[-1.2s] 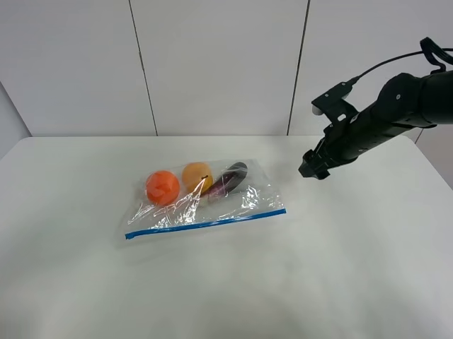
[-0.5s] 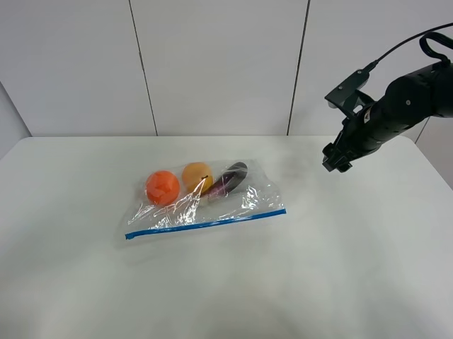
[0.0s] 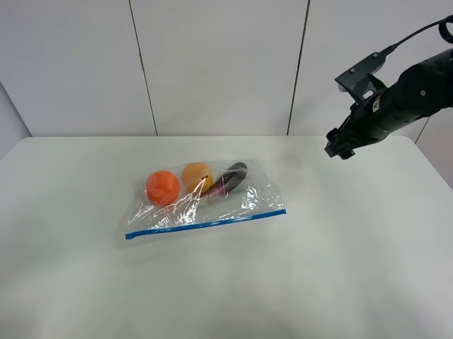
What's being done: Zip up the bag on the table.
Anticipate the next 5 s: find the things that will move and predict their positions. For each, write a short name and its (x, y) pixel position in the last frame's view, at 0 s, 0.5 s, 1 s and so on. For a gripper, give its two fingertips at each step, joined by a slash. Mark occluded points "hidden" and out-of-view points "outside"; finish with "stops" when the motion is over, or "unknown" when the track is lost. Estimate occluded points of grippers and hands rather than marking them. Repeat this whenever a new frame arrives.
black robot gripper: (328, 152)/(343, 157) (361, 117)/(376, 125) outside outside outside outside outside outside outside outside outside

